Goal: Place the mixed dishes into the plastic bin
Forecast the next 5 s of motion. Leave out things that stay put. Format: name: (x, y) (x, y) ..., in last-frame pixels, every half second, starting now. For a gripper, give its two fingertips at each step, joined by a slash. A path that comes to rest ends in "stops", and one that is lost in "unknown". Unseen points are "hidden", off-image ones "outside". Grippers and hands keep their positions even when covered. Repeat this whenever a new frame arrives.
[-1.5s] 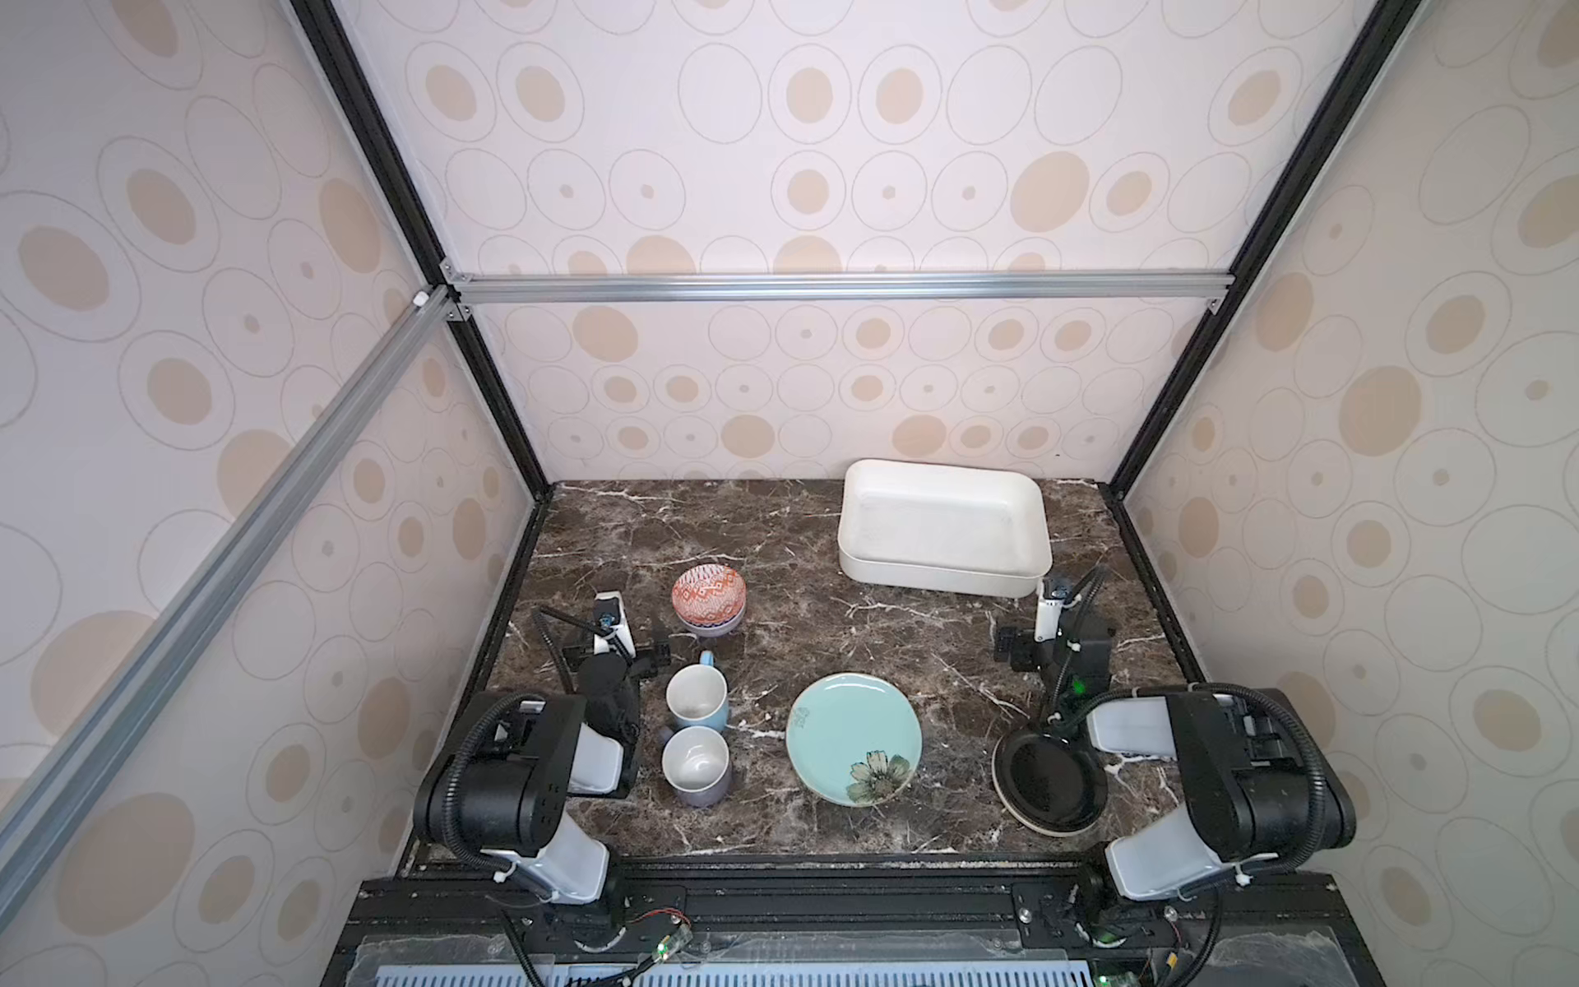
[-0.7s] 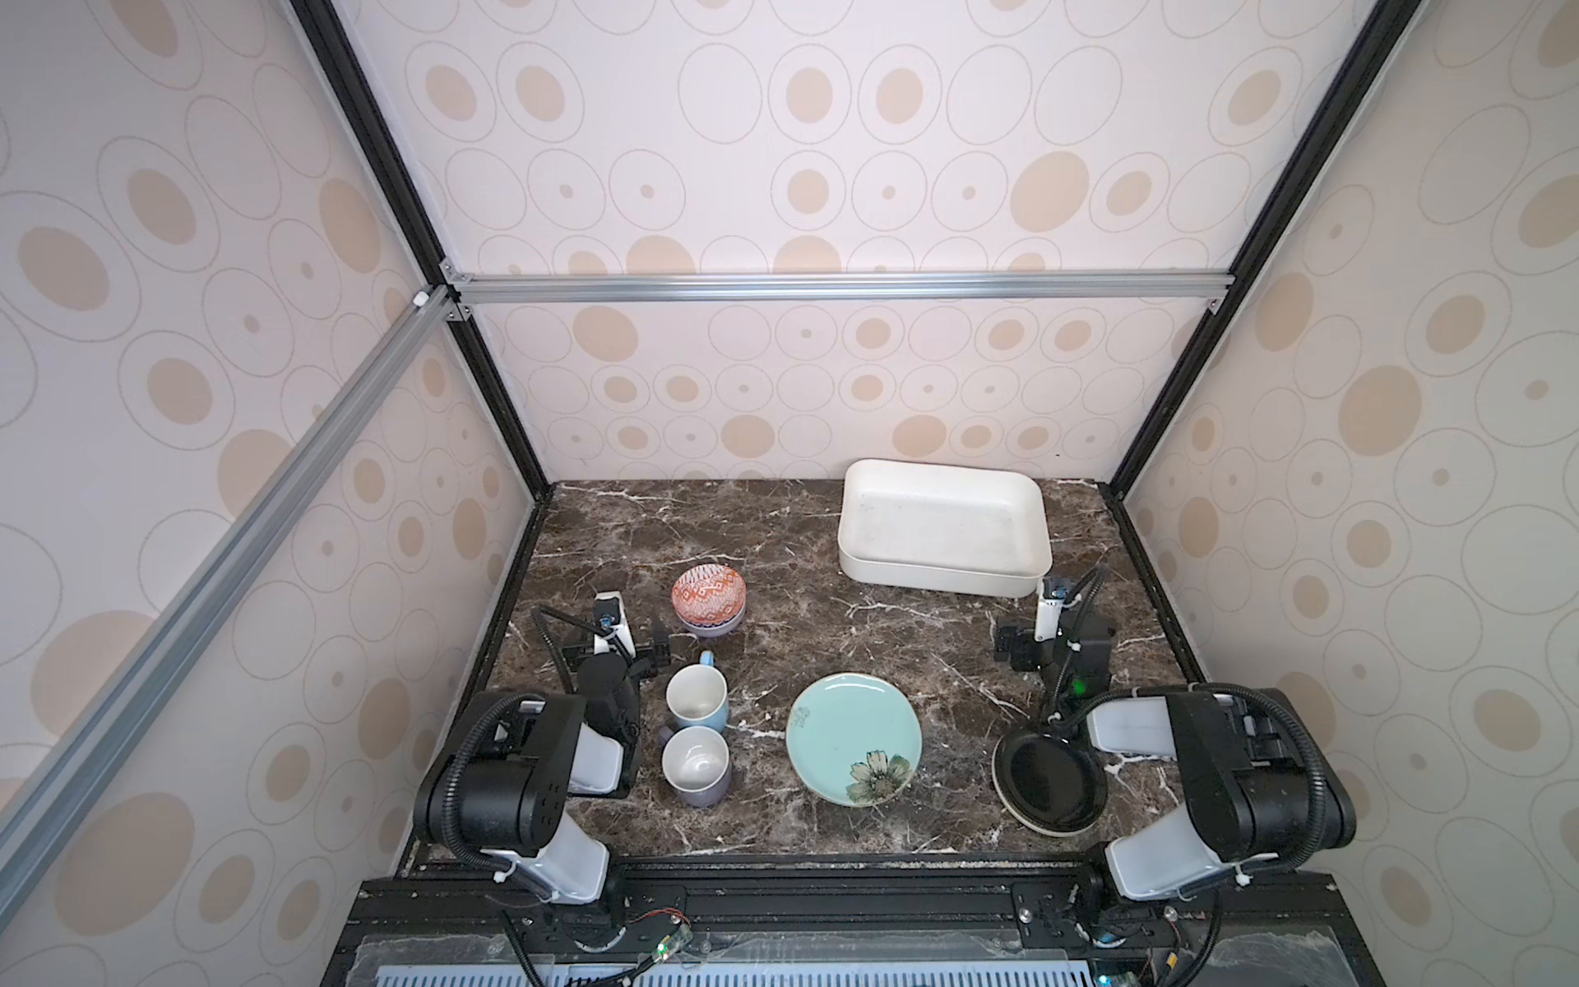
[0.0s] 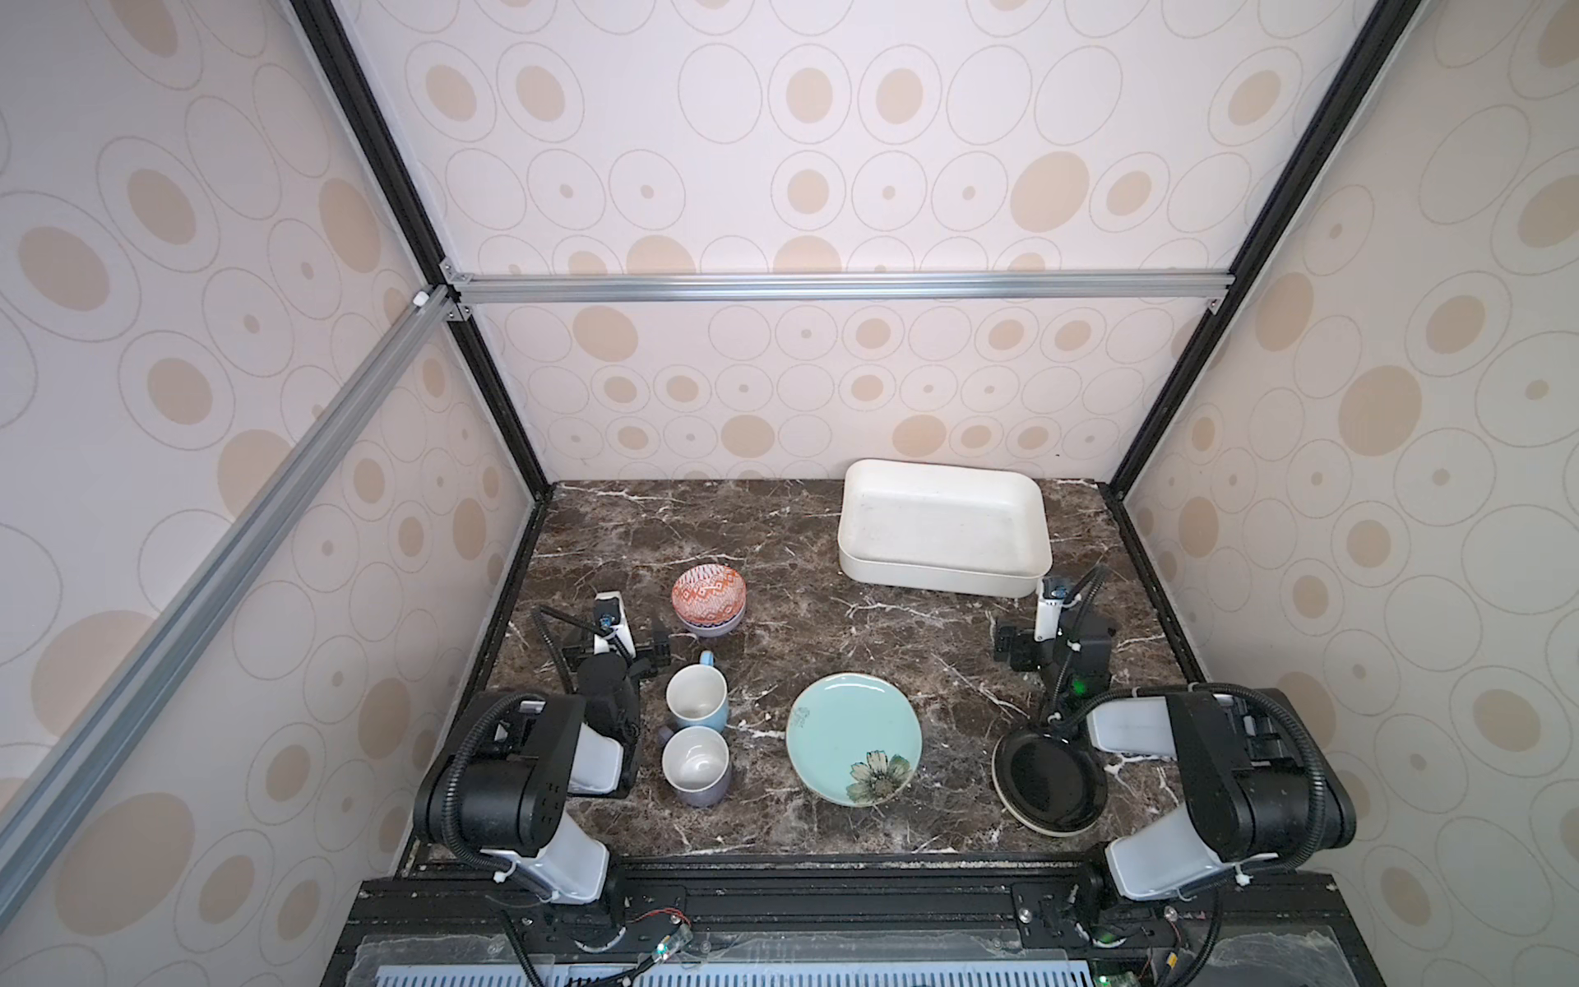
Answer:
white plastic bin: (943, 526) (943, 526) (943, 526) (943, 526) (943, 526) (943, 526) (943, 526) (924, 540) (893, 566) (881, 585) (878, 585)
robot's left gripper: (585, 620)/(649, 612) (578, 596)/(644, 587) (692, 511)/(758, 516) (801, 497)/(861, 508) (830, 497)/(885, 508) (830, 521)/(881, 531) (837, 525)/(866, 529) (823, 551)/(838, 553) (787, 584)/(803, 586) (765, 584)/(806, 588) (743, 553)/(803, 557)
robot's right gripper: (1002, 616)/(1061, 616) (1007, 564)/(1068, 568) (960, 523)/(1000, 523) (988, 560)/(1037, 562) (1024, 560)/(1071, 575) (1028, 560)/(1067, 573) (1026, 568)/(1044, 574) (1011, 580)/(1026, 585) (981, 609)/(997, 613) (965, 627)/(999, 634) (941, 653)/(970, 656)

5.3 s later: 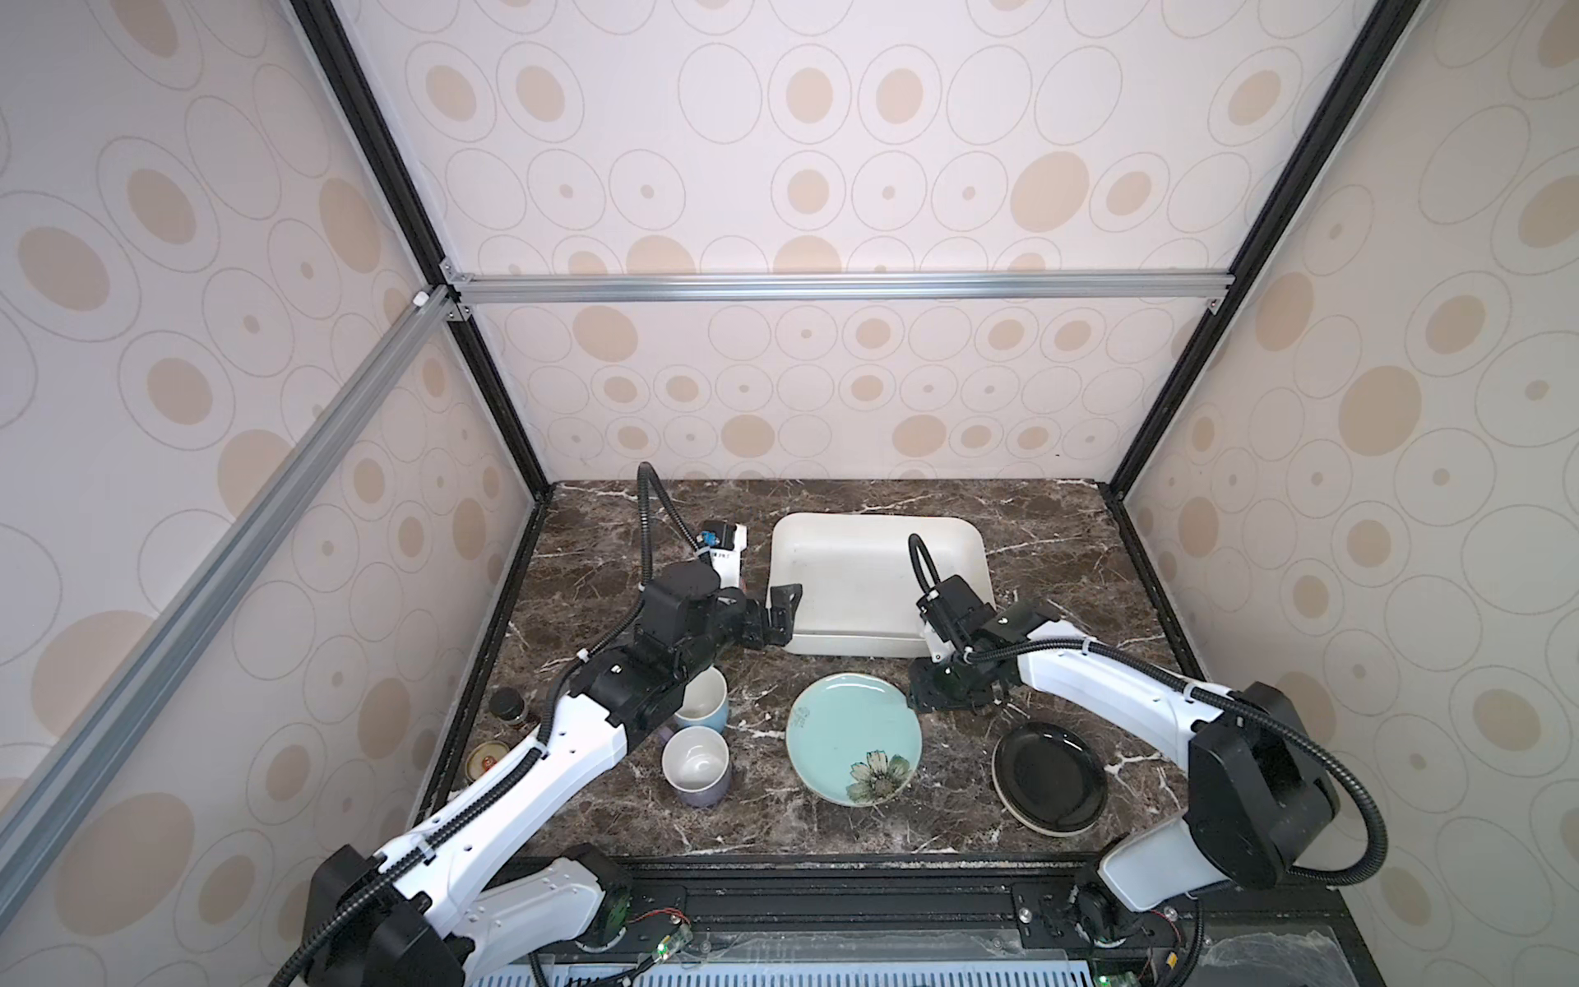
mint green flower plate: (854, 738) (854, 738) (829, 734) (821, 734) (823, 735) (829, 731) (838, 724) stops
robot's left gripper: (736, 579)/(799, 587) (744, 632)/(802, 649) (743, 647)/(801, 664) (740, 645)/(798, 662) (733, 644)/(792, 660) (732, 630)/(793, 646) (736, 623)/(797, 638) (744, 606)/(805, 620) (745, 604)/(807, 618) (752, 623)/(807, 636) (755, 701)/(803, 707)
robot's right gripper: (907, 699)/(937, 698) (891, 733)/(919, 733) (877, 722)/(881, 722) (879, 726)/(882, 727) (881, 722)/(883, 722) (888, 710)/(889, 710) (894, 702)/(895, 702) (896, 695)/(897, 695) (900, 687)/(901, 687) (903, 707)/(903, 707) (913, 701)/(914, 701)

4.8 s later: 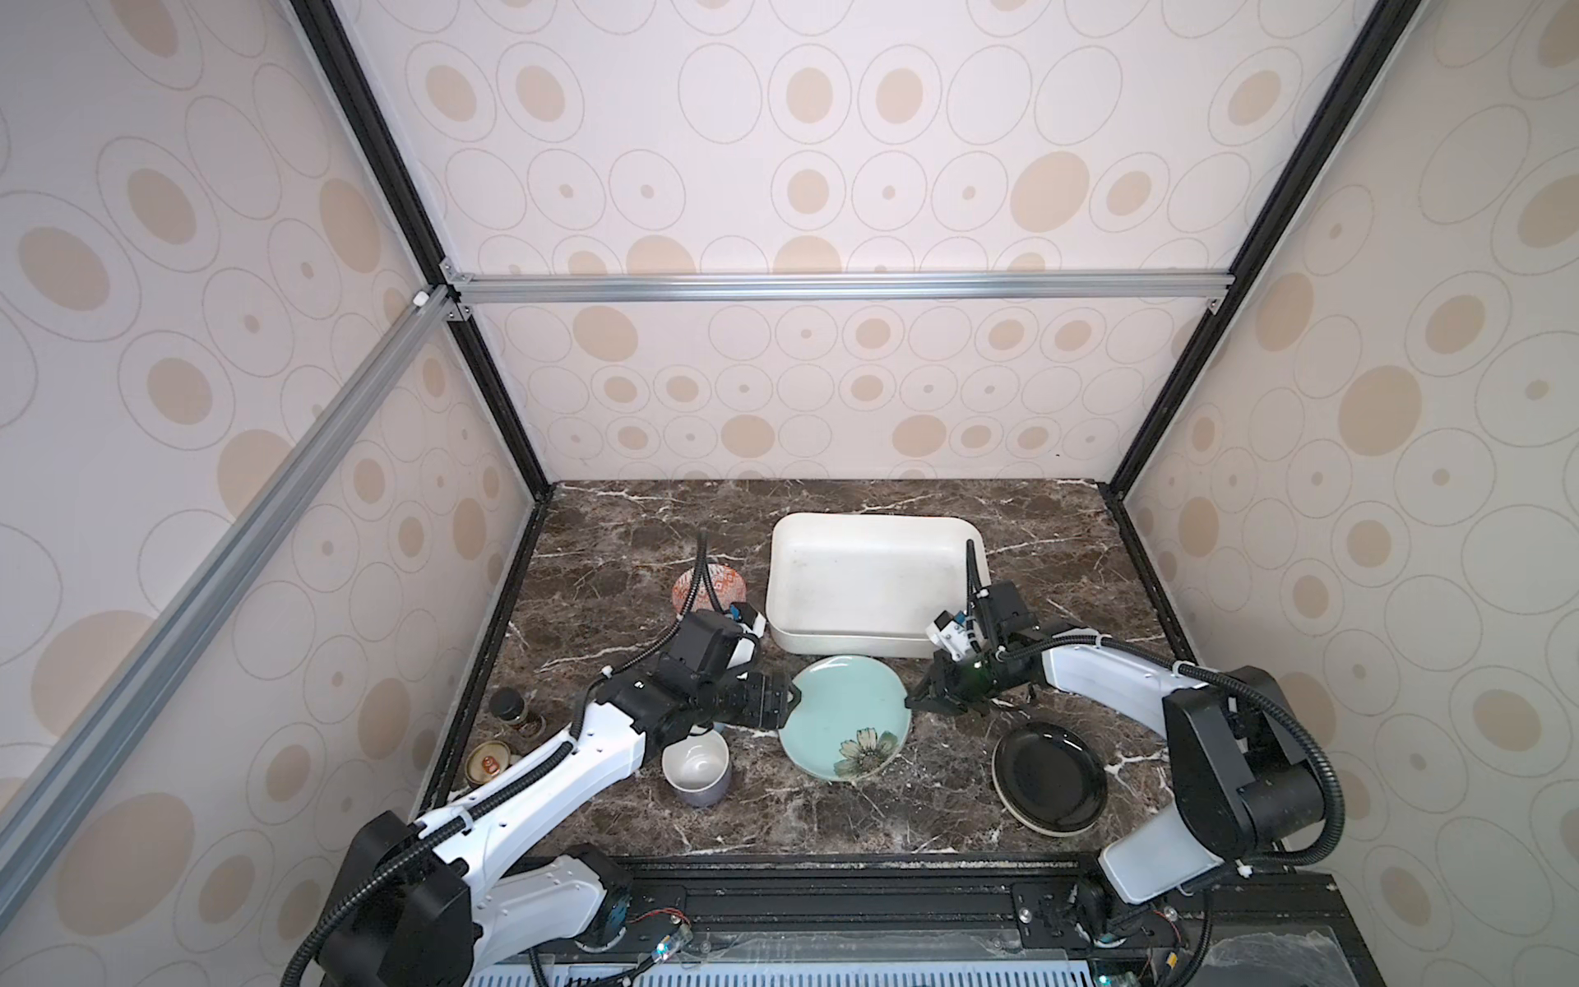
white plastic bin: (878, 585) (878, 585) (878, 585) (878, 585) (883, 582) (893, 578) (904, 574) (917, 577) (933, 587) stops
mint green flower plate: (844, 718) (850, 717) (855, 716) (861, 716) (866, 711) (875, 711) (882, 713) (880, 716) (873, 716) (873, 698) (873, 624)
robot's left gripper: (750, 690)/(799, 696) (768, 711)/(810, 717) (781, 711)/(817, 715) (789, 718)/(817, 721) (803, 716)/(816, 717) (814, 708)/(822, 709) (824, 704)/(830, 705) (823, 702)/(829, 702) (805, 704)/(846, 711) (783, 666)/(839, 674) (783, 546)/(841, 553)
robot's right gripper: (907, 702)/(907, 702) (917, 699)/(917, 699) (919, 698)/(919, 699) (923, 699)/(923, 699) (927, 696)/(927, 696) (928, 700)/(936, 704) (926, 705)/(939, 712) (930, 710)/(933, 712) (925, 711)/(927, 712) (928, 696)/(929, 697) (928, 624)/(930, 625)

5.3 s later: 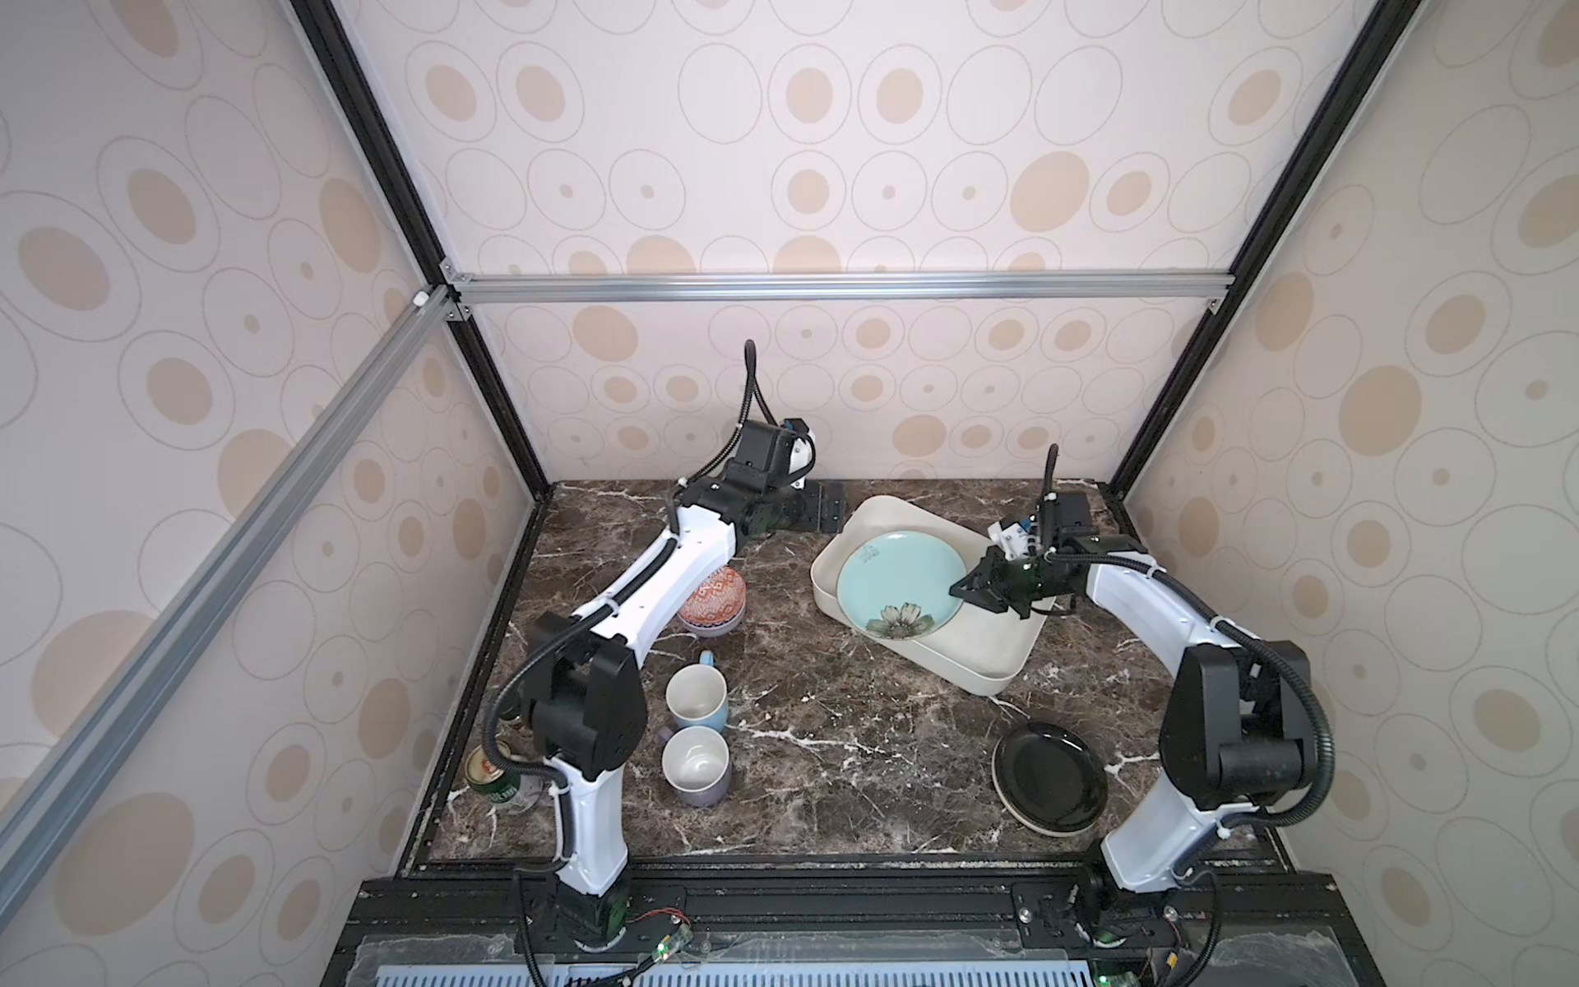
white plastic bin: (933, 592) (934, 592) (927, 588) (911, 580) (901, 575) (893, 572) stops
mint green flower plate: (903, 585) (906, 580) (897, 574) (874, 565) (859, 564) (849, 566) stops
robot's left gripper: (793, 504)/(849, 508) (817, 522)/(867, 524) (812, 580)/(857, 581) (810, 596)/(855, 598) (815, 583)/(862, 586) (812, 580)/(861, 584) (782, 598)/(834, 604) (768, 627)/(821, 635) (822, 643)/(870, 652) stops
robot's right gripper: (951, 590)/(953, 591) (959, 585)/(961, 587) (937, 572)/(938, 573) (910, 565)/(911, 566) (887, 559)/(889, 560) (878, 557)/(901, 567) (907, 579)/(936, 585) (961, 650)/(1024, 660) (1053, 707)/(1118, 751) (1057, 734)/(1106, 793) (1035, 739)/(1080, 796)

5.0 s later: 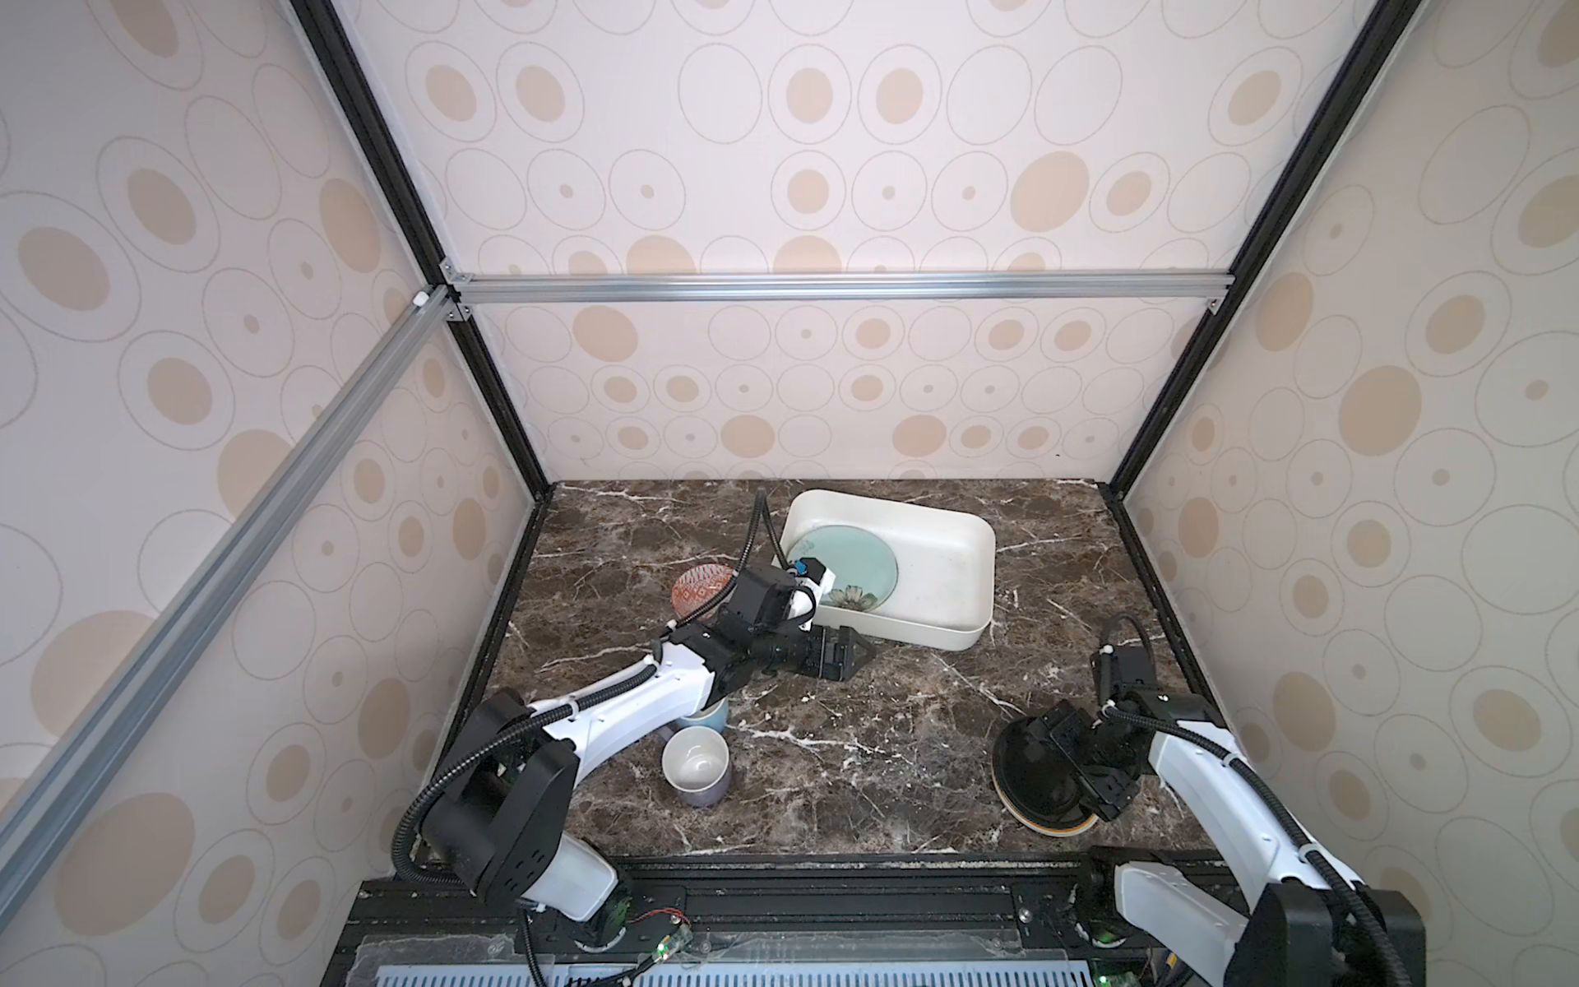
black plate: (1046, 770) (1046, 770) (1046, 770) (1043, 768) (1034, 760) (999, 739) (941, 716) (901, 710) stops
orange plate: (1046, 777) (1046, 777) (1046, 777) (1043, 774) (1034, 766) (999, 746) (941, 722) (901, 713) stops
robot's left gripper: (828, 645)/(874, 654) (827, 645)/(873, 654) (824, 641)/(871, 650) (821, 644)/(868, 654) (818, 645)/(866, 655) (812, 644)/(860, 655) (800, 645)/(851, 655) (775, 646)/(828, 654) (785, 672)/(815, 675) (816, 693)/(835, 696) (821, 692)/(839, 695)
robot's right gripper: (1037, 739)/(1082, 796) (1027, 733)/(1073, 789) (1065, 739)/(1117, 796) (1056, 764)/(1106, 822) (1037, 745)/(1082, 801) (1017, 732)/(1057, 774) (945, 702)/(990, 728) (895, 698)/(940, 713) (928, 715)/(948, 718) (931, 711)/(948, 714) (938, 707)/(939, 707)

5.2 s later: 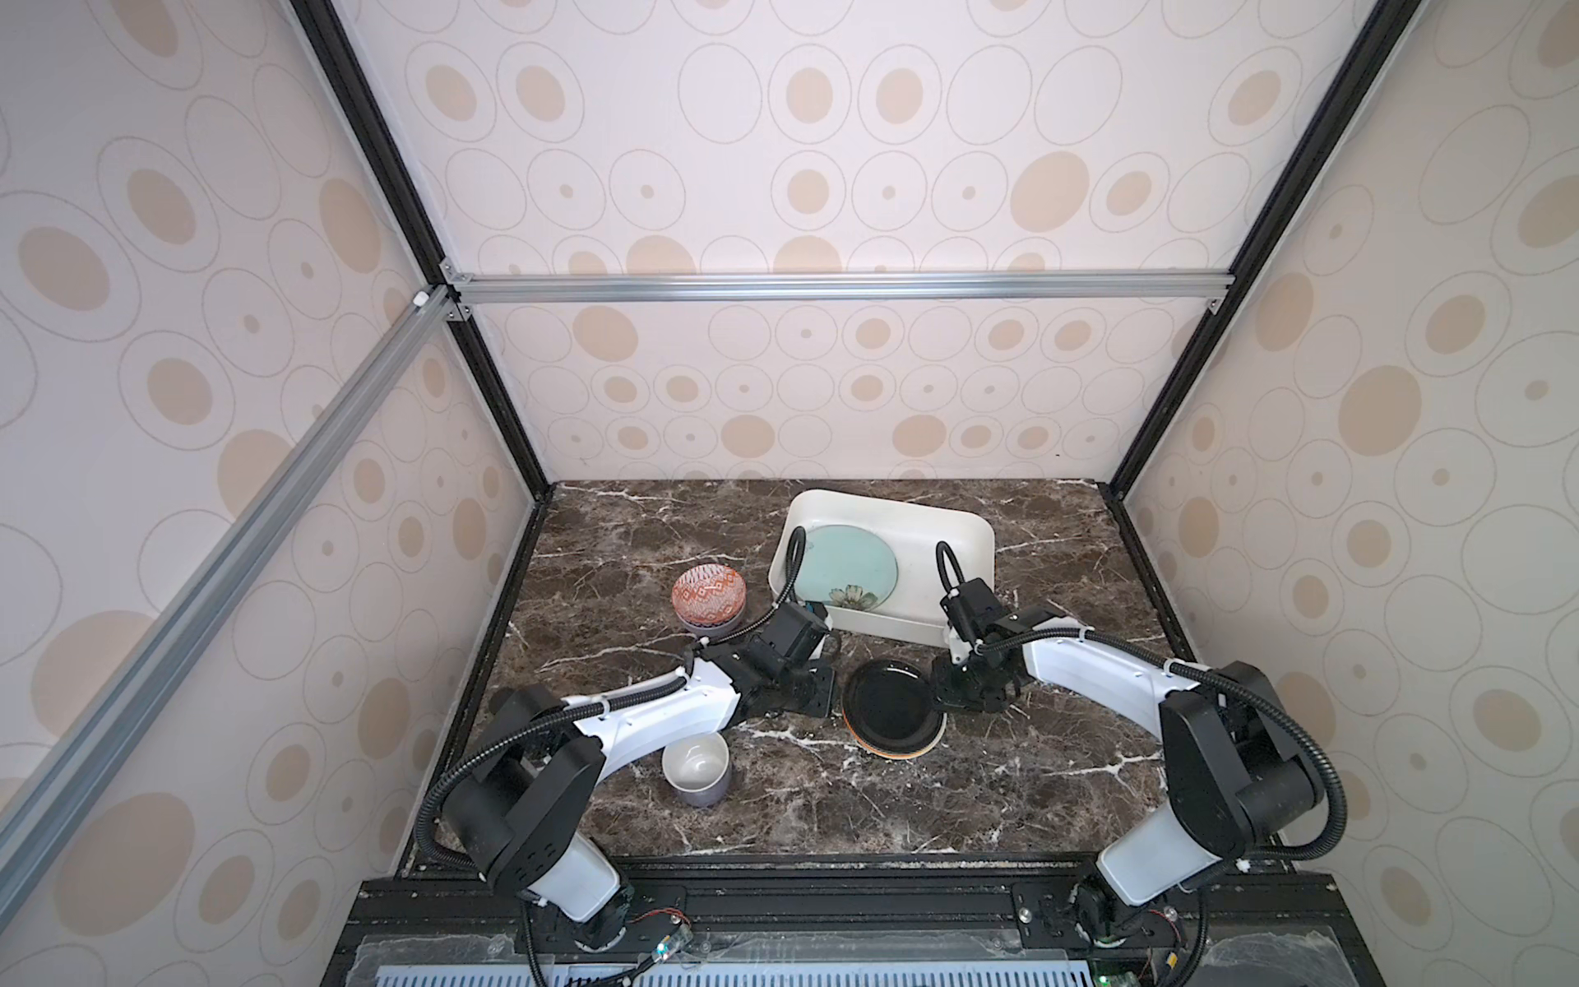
black plate: (893, 706) (898, 703) (894, 701) (891, 691) (885, 645) (874, 585) (853, 560) stops
robot's left gripper: (822, 692)/(839, 695) (822, 691)/(839, 694) (810, 676)/(828, 680) (784, 651)/(819, 655) (755, 602)/(815, 606) (760, 552)/(820, 556) (764, 555)/(821, 557) (764, 559)/(820, 561) (758, 579)/(812, 581) (743, 631)/(797, 635) (743, 642)/(797, 647)
robot's right gripper: (940, 705)/(941, 706) (949, 697)/(949, 697) (941, 694)/(942, 694) (942, 683)/(942, 683) (937, 641)/(937, 641) (923, 581)/(923, 581) (895, 557)/(895, 558) (883, 554)/(889, 558) (899, 559)/(916, 567) (922, 684)/(944, 687) (926, 702)/(946, 704)

